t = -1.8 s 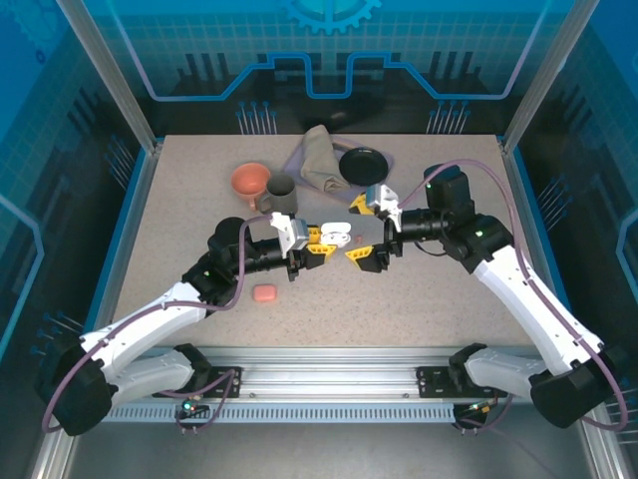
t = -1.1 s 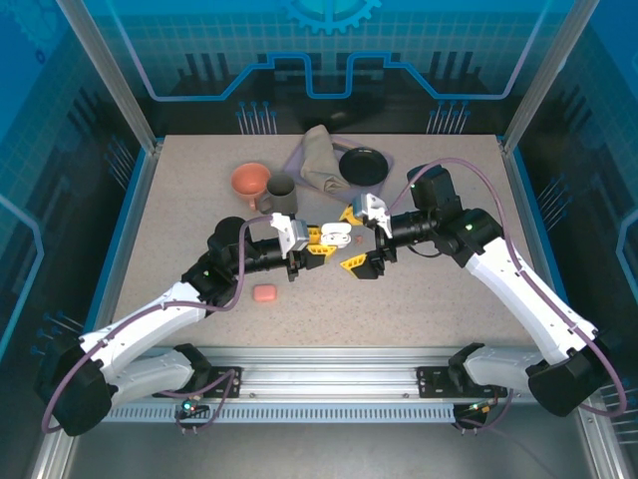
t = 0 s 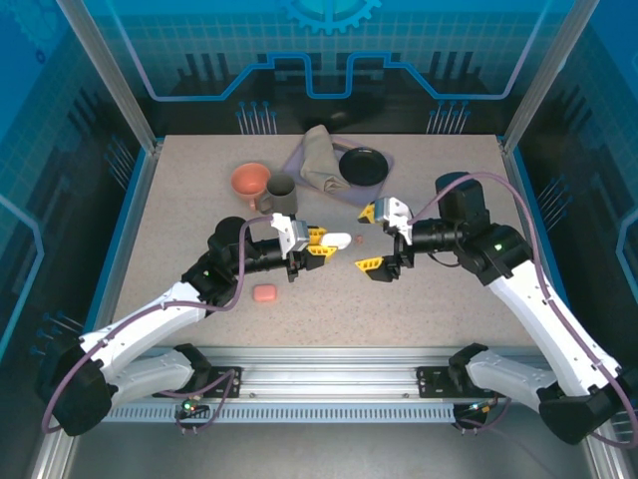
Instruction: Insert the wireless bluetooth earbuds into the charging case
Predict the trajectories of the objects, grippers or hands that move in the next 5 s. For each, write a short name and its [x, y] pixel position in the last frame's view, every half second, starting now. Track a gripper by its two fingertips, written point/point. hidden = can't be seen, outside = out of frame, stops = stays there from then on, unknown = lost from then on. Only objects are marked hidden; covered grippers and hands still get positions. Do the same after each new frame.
white charging case: [335, 241] [334, 241] [334, 241] [337, 241] [351, 235] [365, 232] [384, 239] [389, 240] stops
robot's left gripper: [333, 240]/[335, 247] [333, 240]/[335, 247] [333, 240]/[334, 247] [333, 242]/[335, 249] [329, 231]/[336, 256] [300, 213]/[320, 256] [287, 206]/[314, 243] [289, 208]/[315, 243] [292, 209]/[318, 243] [285, 208]/[314, 238] [233, 208]/[268, 209]
robot's right gripper: [357, 263]/[360, 222] [351, 261]/[352, 229] [344, 255]/[344, 235] [342, 248]/[341, 239] [344, 248]/[344, 240] [373, 232]/[376, 228] [387, 241]/[391, 241] [391, 243]/[395, 244] [391, 243]/[401, 245] [399, 236]/[413, 237] [383, 237]/[406, 224]

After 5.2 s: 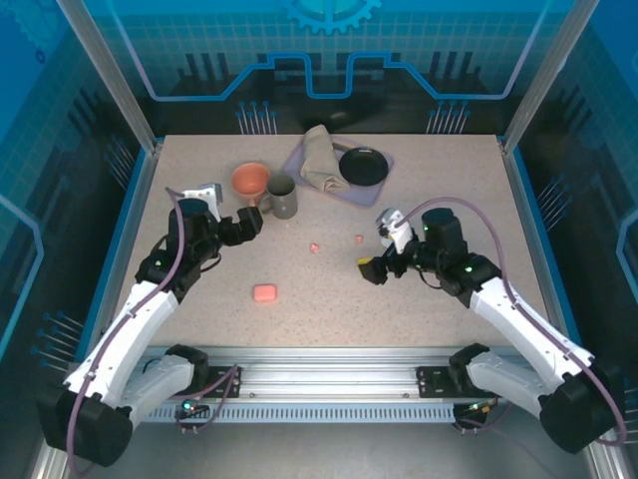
pink charging case: [264, 292] [264, 292] [264, 292] [264, 292] [267, 292] [274, 292] [288, 284] [318, 253] [318, 245] [318, 242] [319, 240]
robot's left gripper: [221, 219]/[255, 212] [200, 234]/[227, 216] [187, 248]/[210, 224] [188, 249]/[211, 225] [188, 249]/[211, 225] [191, 248]/[213, 225] [212, 248]/[230, 227] [272, 246]/[283, 231] [298, 246]/[309, 234] [309, 249]/[314, 244] [311, 248]/[313, 246]
robot's right gripper: [358, 261]/[380, 234] [298, 307]/[298, 270] [268, 308]/[265, 275] [271, 310]/[271, 283] [266, 305]/[266, 284] [266, 302]/[266, 287] [288, 295]/[289, 281] [317, 258]/[321, 244] [315, 253]/[319, 238] stops

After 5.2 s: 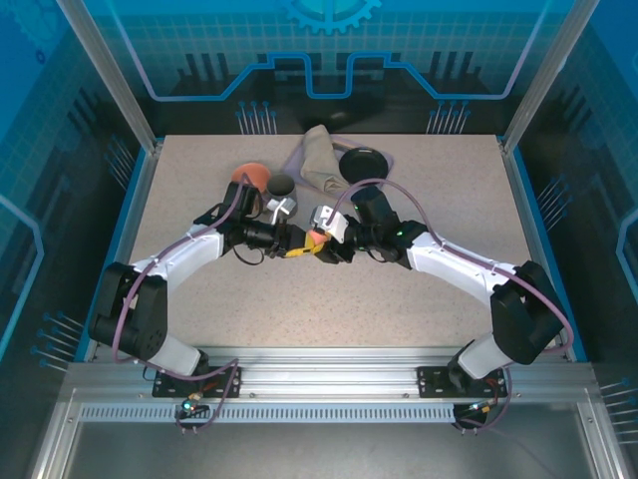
pink charging case: [319, 238] [319, 239] [318, 239] [320, 241] [322, 243] [325, 244] [324, 245] [323, 244] [322, 244] [314, 243] [305, 242]
robot's left gripper: [311, 249]/[314, 247] [312, 249]/[317, 246] [313, 248]/[316, 246] [313, 237]/[315, 239] [320, 242]/[322, 248] [324, 243]/[326, 251] [323, 245]/[324, 253] [321, 245]/[323, 252] [322, 248]/[324, 255] [316, 245]/[318, 253] [302, 244]/[305, 253]
robot's right gripper: [314, 250]/[318, 236] [312, 252]/[316, 237] [312, 252]/[316, 237] [330, 250]/[342, 216] [342, 255]/[357, 216] [332, 260]/[341, 224] [329, 249]/[337, 219] [328, 247]/[335, 219] [333, 236]/[343, 208] [360, 220]/[381, 190] [358, 222]/[384, 207]

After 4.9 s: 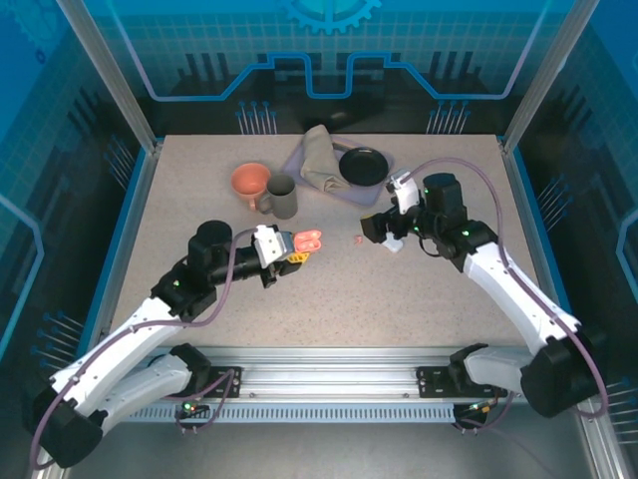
pink earbud: hidden [314, 247] [314, 247] hidden hidden hidden hidden hidden hidden hidden [332, 224]
robot's right gripper: [364, 219]/[392, 202] [328, 223]/[342, 216] [303, 244]/[316, 237] [304, 248]/[315, 242] [306, 253]/[315, 248] [308, 255]/[315, 251] [309, 255]/[314, 252] [310, 254]/[315, 252] [322, 244]/[327, 241] [345, 219]/[351, 213] [337, 224]/[342, 216]

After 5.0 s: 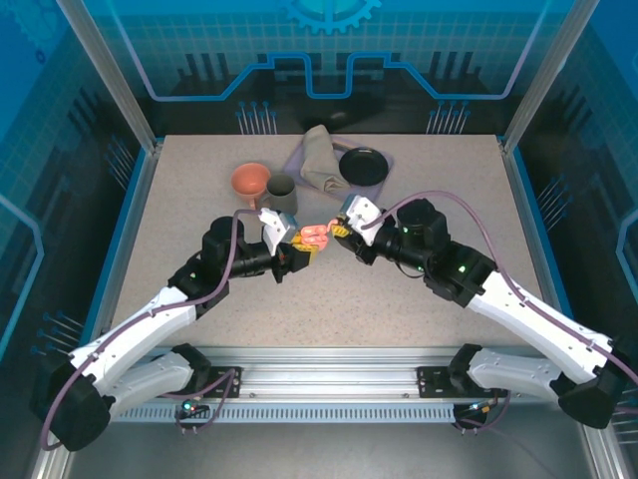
pink earbud: [332, 224] [315, 232] [307, 235] [304, 236] [303, 236] [304, 237] [305, 238] stops
robot's right gripper: [335, 226]/[339, 218] [316, 238]/[320, 230] [310, 236]/[314, 228] [309, 236]/[312, 227] [307, 236]/[311, 228] [310, 239]/[314, 231] [311, 242]/[315, 233] [310, 243]/[315, 232] [309, 243]/[312, 234] stops

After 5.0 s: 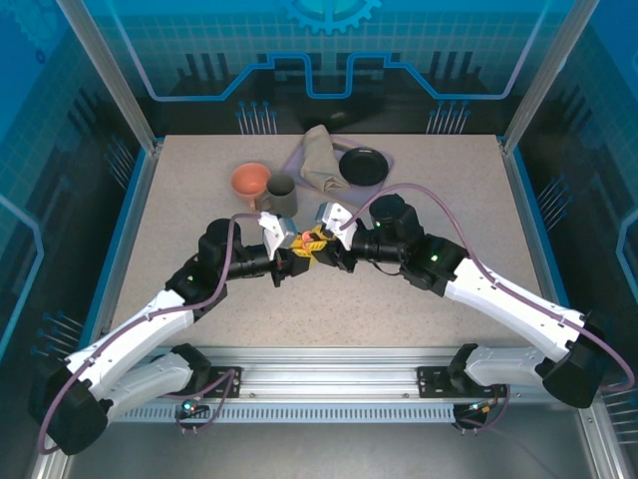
robot's right gripper: [308, 247]/[311, 237] [306, 252]/[310, 240] [310, 243]/[318, 223] [347, 220]/[363, 203] [366, 237]/[383, 232] [352, 232]/[366, 229] [352, 236]/[365, 234] [354, 238]/[364, 237] stops

